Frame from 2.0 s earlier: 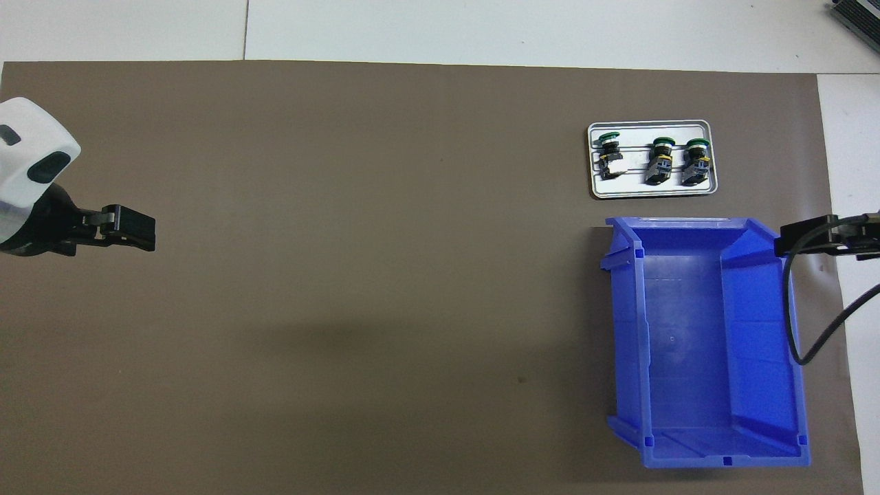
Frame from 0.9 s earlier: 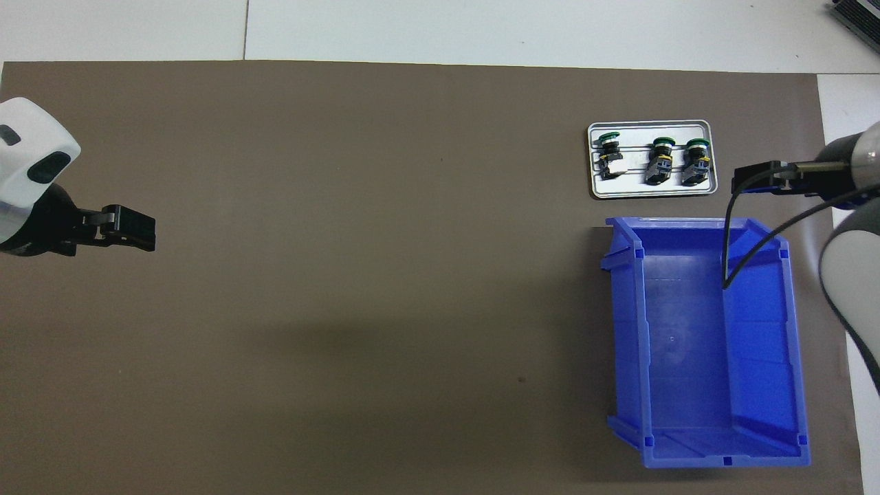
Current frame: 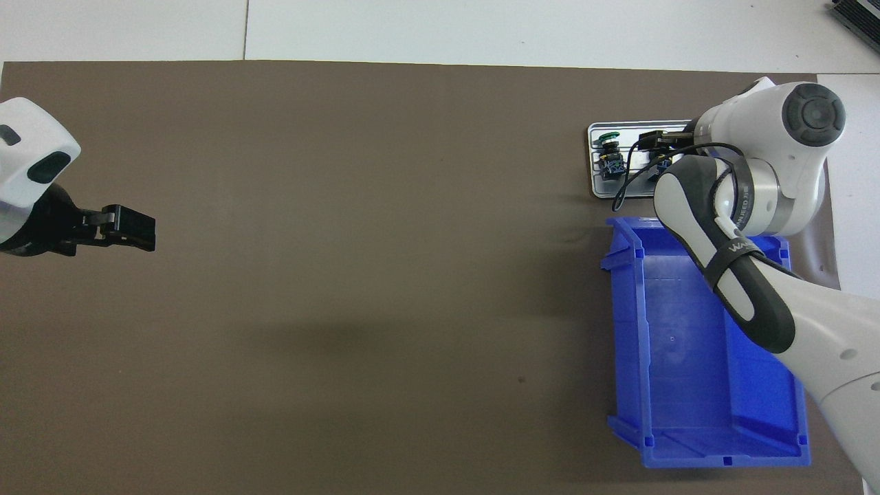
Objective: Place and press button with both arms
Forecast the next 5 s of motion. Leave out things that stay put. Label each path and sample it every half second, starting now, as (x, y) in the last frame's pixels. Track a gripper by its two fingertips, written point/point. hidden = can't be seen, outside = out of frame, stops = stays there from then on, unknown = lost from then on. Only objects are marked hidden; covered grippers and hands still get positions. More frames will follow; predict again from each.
green push button: (661, 161) (661, 161) (661, 161) (672, 137) (611, 140) (523, 191) (432, 254) (404, 274) (397, 280) (391, 287) hidden
robot's left gripper: (147, 241)/(71, 246) (147, 241)/(71, 246) (147, 241)/(71, 246) (147, 241)/(71, 246) (147, 241)/(71, 246) (147, 241)/(71, 246) (154, 242)/(79, 246) (163, 242)/(88, 245) (203, 234)/(129, 231) (233, 238)/(168, 214) (305, 274)/(261, 229)
robot's right gripper: (691, 149)/(643, 146) (687, 164)/(641, 161) (669, 166)/(652, 164) (681, 141)/(664, 137) (632, 147)/(619, 132) (497, 205)/(491, 187) (409, 271)/(407, 253) (392, 281)/(392, 264) (387, 299)/(382, 268) (463, 267)/(435, 218) (635, 244)/(581, 212)

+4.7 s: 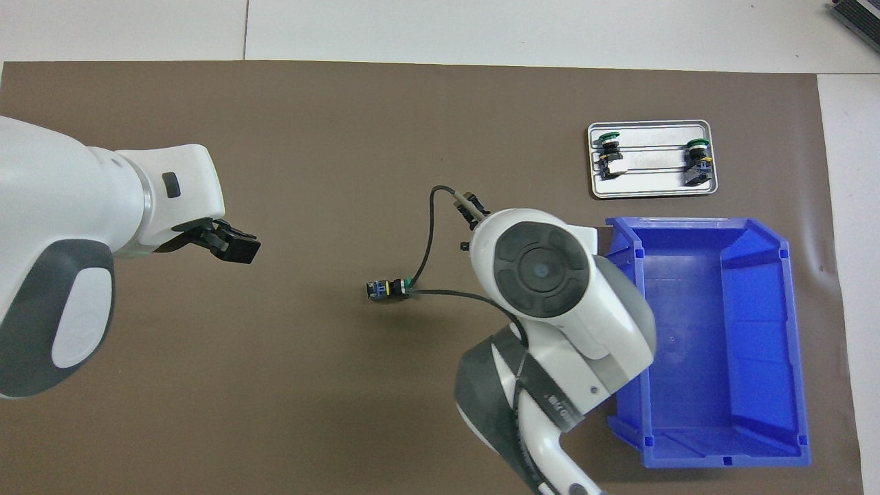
robot's left gripper: (246, 239)/(186, 207) (335, 284)/(295, 236) (384, 301)/(360, 251) (406, 305)/(388, 259) (417, 314)/(400, 268) (420, 321)/(404, 276) (424, 321)/(409, 281) (424, 317)/(411, 281) (423, 319)/(410, 278) (419, 324)/(407, 279) (417, 324)/(408, 280)
robot's right gripper: (511, 261)/(474, 215) (692, 244)/(632, 219) (804, 255)/(738, 235) (863, 260)/(789, 243) (878, 263)/(801, 247) (870, 262)/(793, 247) (858, 260)/(781, 249) stops

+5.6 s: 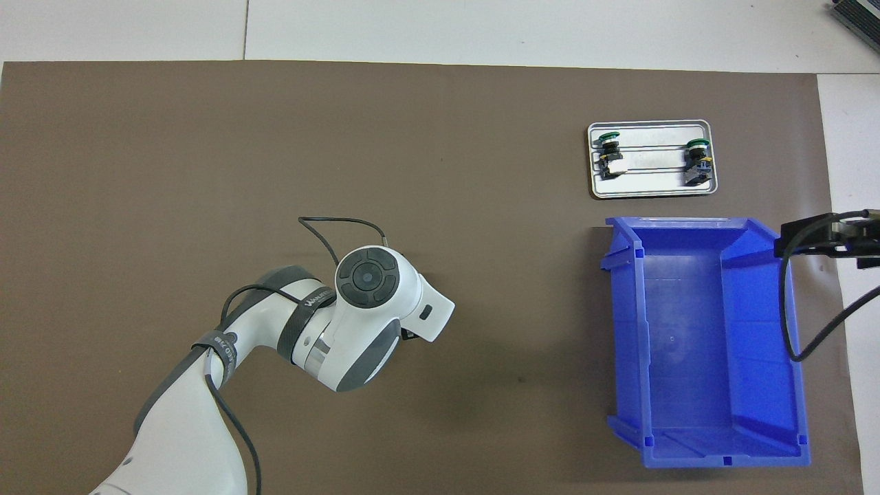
green push button: hidden hidden hidden hidden (408, 247) (393, 249) (380, 259) (371, 270) stops
robot's left gripper: (415, 312)/(409, 286) (413, 310)/(408, 290) (407, 294)/(401, 274) (423, 269)/(415, 251) (424, 253)/(416, 236) (409, 250)/(401, 233) (391, 259)/(384, 241) (384, 278)/(378, 259) stops

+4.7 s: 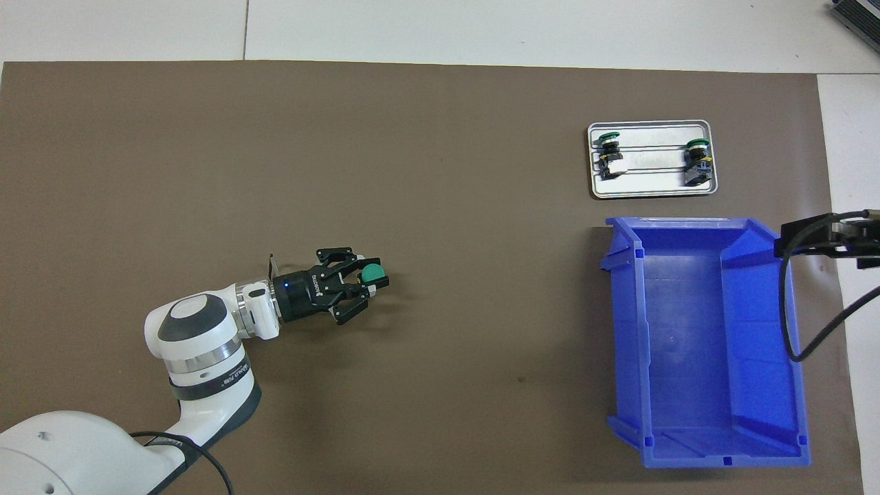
robot's left gripper: (386, 276)/(379, 259) (386, 276)/(379, 259) (386, 278)/(378, 257) (384, 278)/(373, 250) (380, 234)/(367, 207) (413, 192)/(387, 172) (431, 213)/(399, 193) (412, 193)/(380, 167) (378, 177)/(339, 134) (309, 144)/(277, 86) (231, 174)/(223, 107)

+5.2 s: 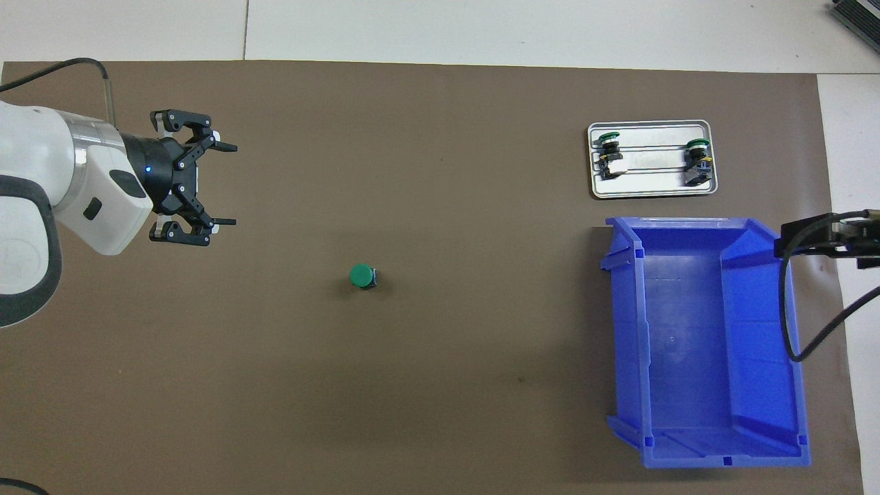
robot's left gripper: (229, 217)/(229, 150) (237, 250)/(212, 189) (206, 241)/(152, 203) (173, 237)/(101, 227) (143, 232)/(68, 228) (151, 222)/(77, 226) (206, 230)/(135, 229) (309, 237)/(287, 238) (350, 248)/(350, 248) (355, 262)/(354, 262) (360, 269)/(359, 269)

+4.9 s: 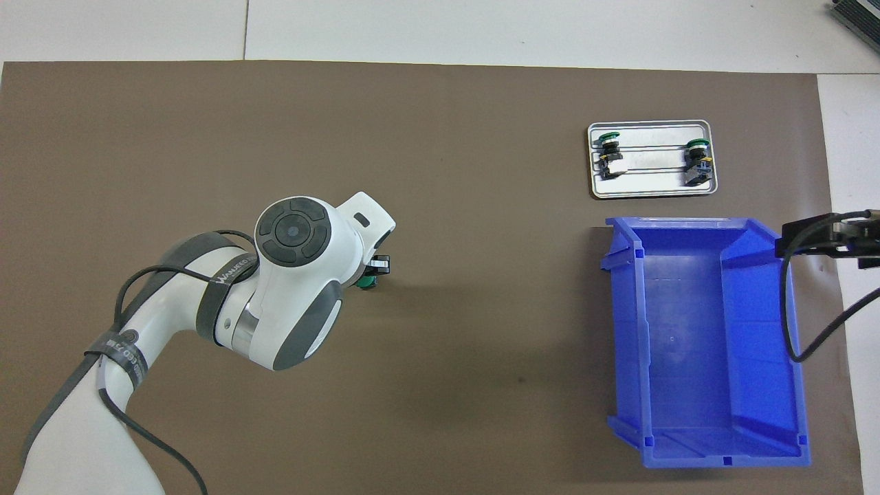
robot's left gripper: (358, 269)/(357, 269) (357, 268)/(356, 268) (313, 231)/(305, 231) (164, 216)/(143, 217) (113, 224)/(37, 227) stops
robot's right gripper: (859, 259)/(782, 249) (859, 259)/(782, 249) (859, 259)/(782, 249) (859, 259)/(782, 249) (852, 262)/(775, 253) (755, 251)/(681, 253) (512, 245)/(451, 253) (404, 270)/(350, 279) (390, 267)/(342, 281) (381, 266)/(350, 275) (378, 258)/(357, 264)

